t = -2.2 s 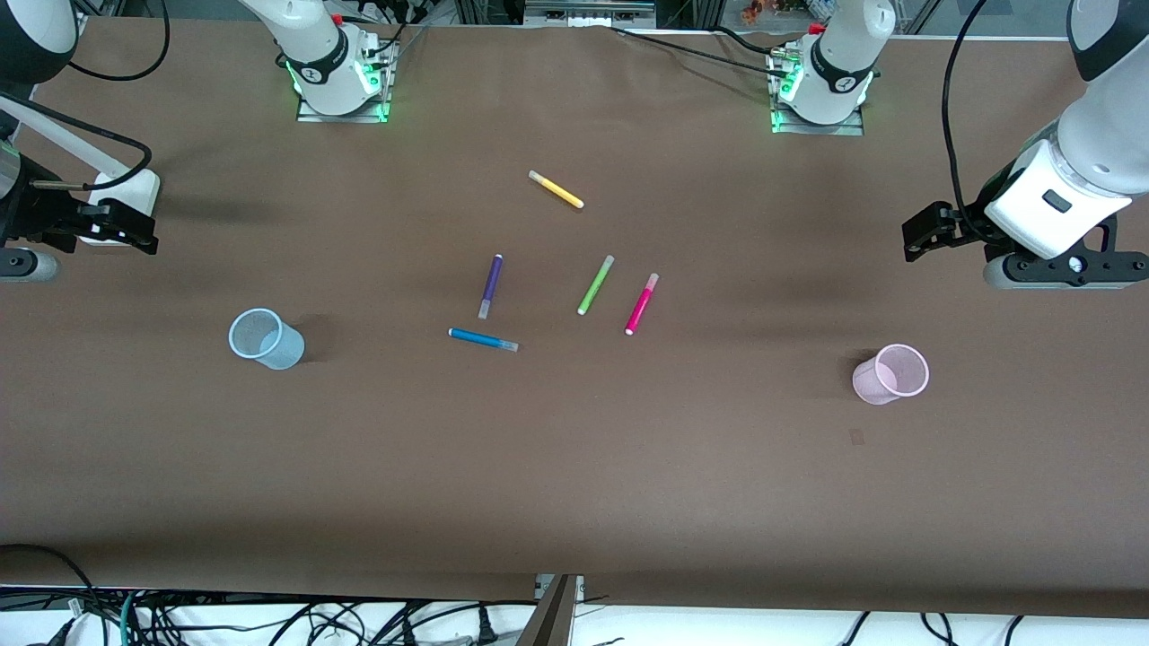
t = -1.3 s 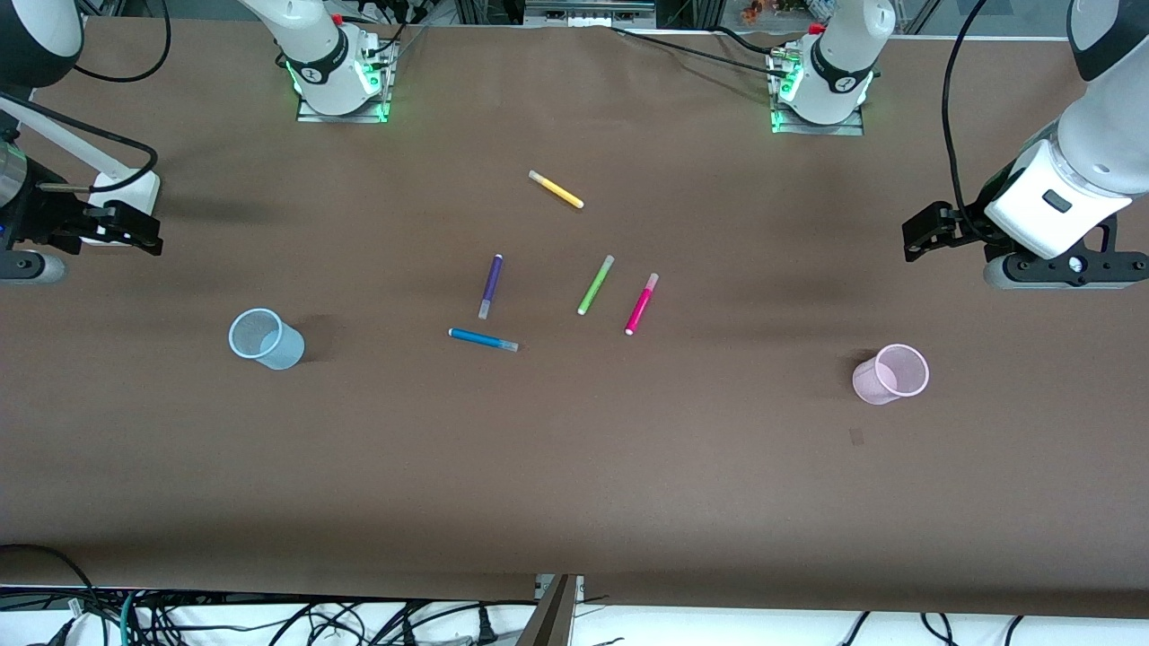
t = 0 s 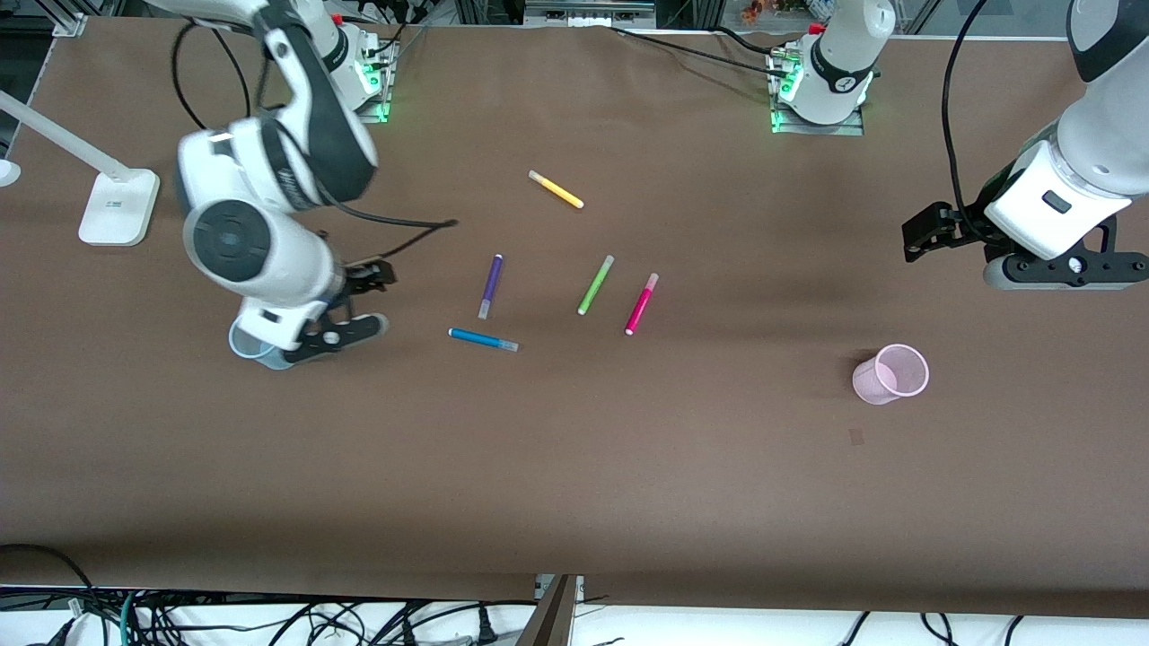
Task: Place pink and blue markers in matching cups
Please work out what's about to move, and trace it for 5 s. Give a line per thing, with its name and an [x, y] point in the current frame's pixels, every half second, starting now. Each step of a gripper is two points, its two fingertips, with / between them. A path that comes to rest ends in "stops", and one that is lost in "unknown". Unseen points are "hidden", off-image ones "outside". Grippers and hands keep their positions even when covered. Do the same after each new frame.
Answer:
blue marker: [483, 339] [483, 339] [483, 339] hidden hidden [483, 339] [483, 339] hidden hidden hidden [316, 362]
pink marker: [641, 303] [641, 303] [641, 303] [641, 303] [641, 303] [641, 303] [641, 303] [641, 303] [641, 303] [652, 310] [668, 320]
robot's left gripper: [909, 254]/[983, 254] [909, 254]/[983, 254] [875, 251]/[948, 253] [786, 263]/[854, 267] [727, 296]/[787, 303] [683, 301]/[737, 306] [651, 313]/[700, 321] [637, 307]/[681, 315] [627, 299]/[668, 306] [647, 310]/[657, 311] [659, 321]/[665, 321]
robot's right gripper: [325, 306]/[382, 288] [414, 325]/[462, 301] [455, 340]/[497, 313] [471, 361]/[507, 330] [478, 361]/[511, 330] [483, 359]/[510, 334] [492, 356]/[506, 343] [490, 362]/[496, 356] [436, 388]/[442, 380] [381, 380]/[385, 371] [328, 369]/[330, 359]

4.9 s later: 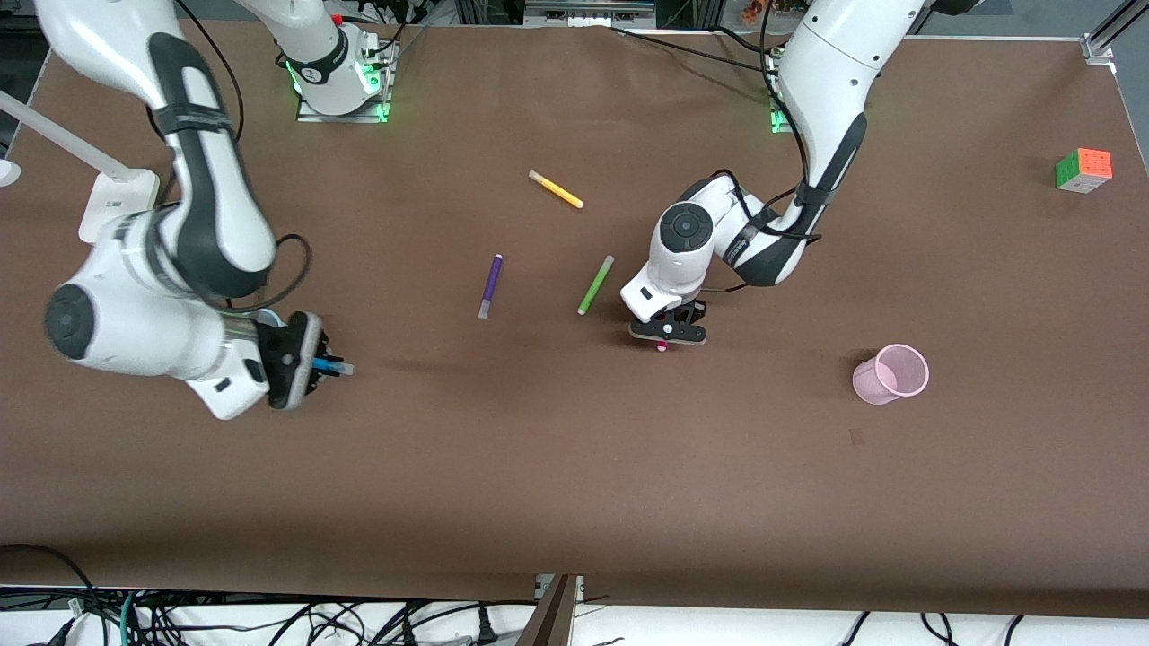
blue marker: [321, 364] [277, 345] [260, 329] [257, 324] [258, 324] [262, 332] stops
pink marker: [668, 319] [671, 324] [687, 334] [758, 337] [840, 343] [893, 352] [899, 350] [903, 347] [901, 345] [896, 355] [889, 369]
robot's left gripper: [660, 321]/[665, 321] [654, 320]/[669, 322] [673, 330]/[682, 331] [741, 331]/[751, 329] [836, 351]/[841, 345] [902, 360]/[900, 352] [895, 358]/[892, 350] [902, 353]/[899, 345] [900, 352]/[896, 345] [915, 363]/[901, 335] [952, 354]/[953, 325]
robot's right gripper: [333, 372]/[335, 362] [293, 351]/[294, 340] [280, 332]/[280, 322] [271, 324]/[271, 314] [273, 323]/[272, 314] [275, 330]/[274, 312] [245, 360]/[252, 306] [196, 354]/[225, 312] [156, 313]/[208, 291] [141, 237]/[208, 229] [78, 197]/[149, 194]

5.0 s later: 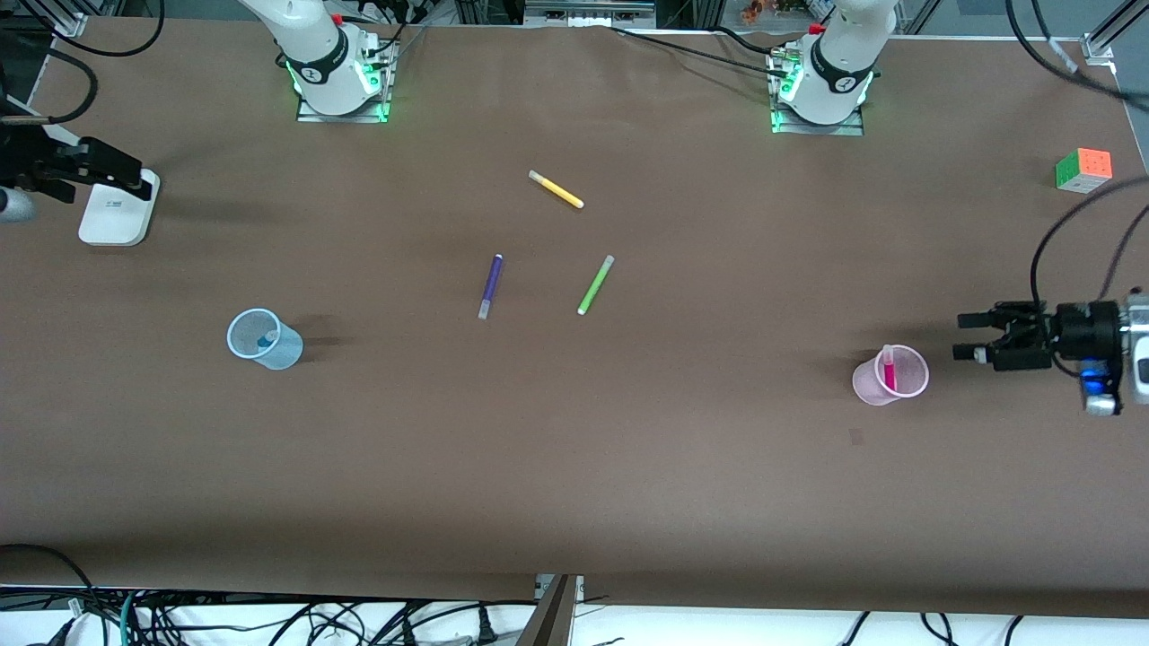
robot's left gripper: [953, 352]/[955, 323] [946, 283]/[992, 268] [868, 259]/[932, 248] [833, 248]/[903, 239] [846, 238]/[916, 231] [874, 225]/[945, 221] [902, 212]/[974, 219] [916, 224]/[989, 232] stops

